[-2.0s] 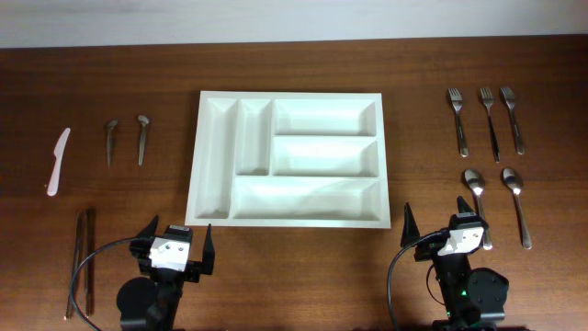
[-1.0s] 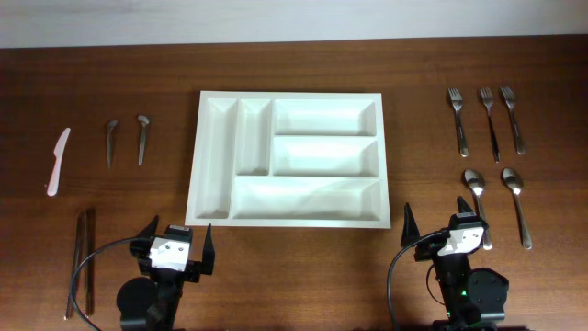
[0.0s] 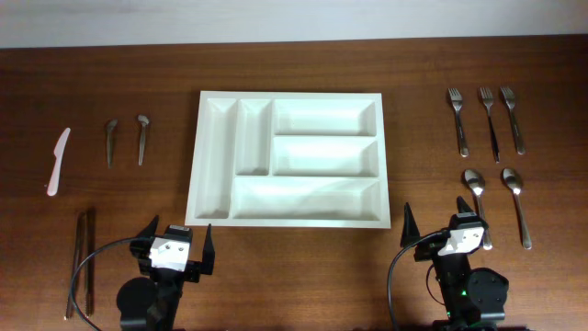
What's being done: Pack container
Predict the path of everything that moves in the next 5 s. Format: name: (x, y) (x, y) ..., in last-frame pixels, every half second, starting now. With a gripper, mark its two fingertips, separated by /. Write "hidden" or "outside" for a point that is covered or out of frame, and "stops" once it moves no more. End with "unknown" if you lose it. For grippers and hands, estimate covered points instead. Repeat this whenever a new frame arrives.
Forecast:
robot's right gripper: (408, 205)/(456, 199) (405, 204)/(452, 195) (427, 169)/(481, 161) (450, 119)/(498, 118) (451, 130)/(494, 130) (458, 127)/(501, 125) (458, 111)/(500, 108) (440, 116)/(477, 115) (434, 118)/(470, 115) stops

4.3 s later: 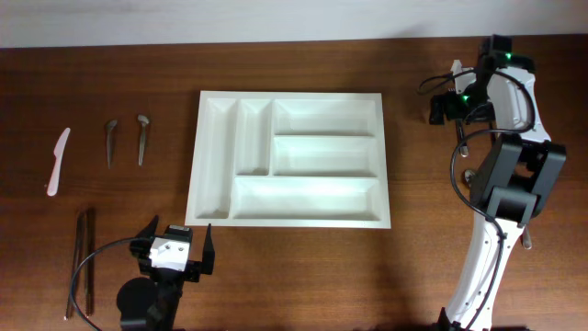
silver fork: (458, 121) (458, 121) (458, 121) (458, 121) (456, 122) (455, 122) (457, 116) (461, 108) (415, 104) (365, 103) (345, 110)
robot's right gripper: (431, 121)/(466, 119) (432, 121)/(468, 118) (439, 120)/(463, 118) (446, 122)/(459, 121) (450, 123)/(457, 122) (453, 122)/(455, 122) (455, 122)/(456, 122) (458, 107)/(459, 107) (406, 76)/(407, 76) (352, 104)/(352, 103) (344, 114)/(344, 114)

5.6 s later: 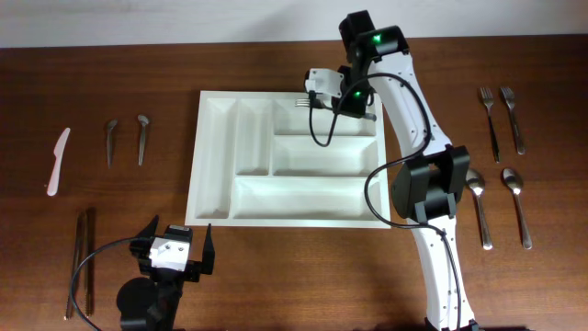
silver fork: (336, 109) (334, 115) (325, 124) (322, 128) stops
robot's right gripper: (335, 112)/(335, 112) (331, 128)/(332, 122) (319, 102)/(333, 66) (416, 56)/(459, 33) (500, 58)/(550, 52) (476, 95)/(517, 91) (469, 118)/(507, 113) (466, 123)/(503, 119) (469, 118)/(502, 113) (465, 118)/(497, 114) (468, 117)/(491, 114)

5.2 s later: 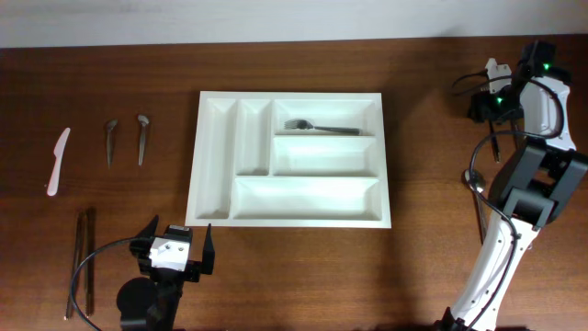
slim-handled metal fork: (491, 123) (491, 123) (491, 123) (491, 123) (489, 124) (486, 121) (479, 114) (467, 103) (452, 95) (430, 96) (398, 95)
robot's right gripper: (472, 116)/(493, 114) (484, 118)/(500, 117) (485, 115)/(496, 114) (482, 112)/(488, 111) (483, 111)/(485, 111) (484, 111)/(484, 111) (478, 87)/(478, 87) (460, 70)/(460, 70) (454, 76)/(454, 76) (425, 78)/(425, 78) (388, 79)/(388, 79)

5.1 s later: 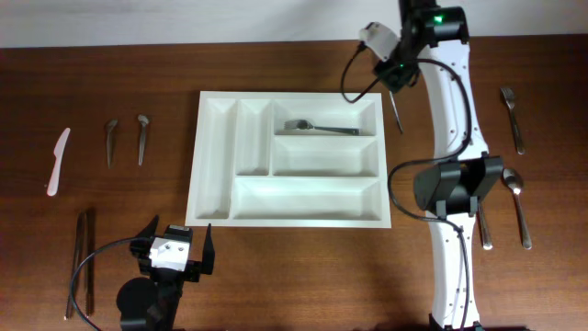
slim-handled metal fork: (391, 95) (365, 96) (343, 99) (338, 107) (331, 114) (321, 120) stops
robot's right gripper: (379, 78)/(379, 78) (338, 86)/(338, 86) (330, 83)/(330, 83) (326, 101)/(326, 101) (326, 110)/(326, 110) (323, 118)/(325, 91) (364, 60)/(400, 27) (502, 68)/(553, 68) (516, 70)/(561, 76) (503, 88)/(544, 94) (493, 101)/(532, 106)

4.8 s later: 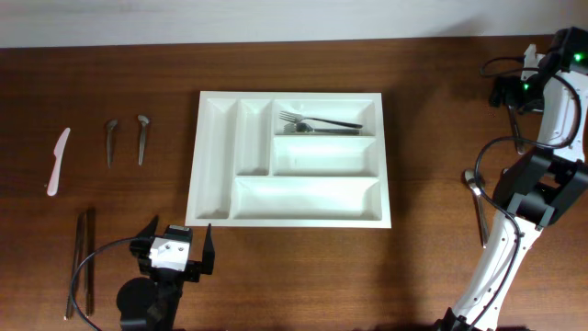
silver fork: (514, 120) (514, 120) (514, 120) (514, 120) (514, 120) (514, 120) (514, 120) (512, 120) (510, 120) (510, 120) (512, 103)
robot's right gripper: (491, 101)/(530, 106) (497, 109)/(536, 114) (495, 115)/(535, 116) (493, 114)/(532, 115) (490, 116)/(528, 117) (490, 117)/(527, 120) (500, 117)/(518, 118) (504, 117)/(514, 117) (508, 117)/(511, 117) (510, 117)/(510, 117) (505, 92)/(506, 92)

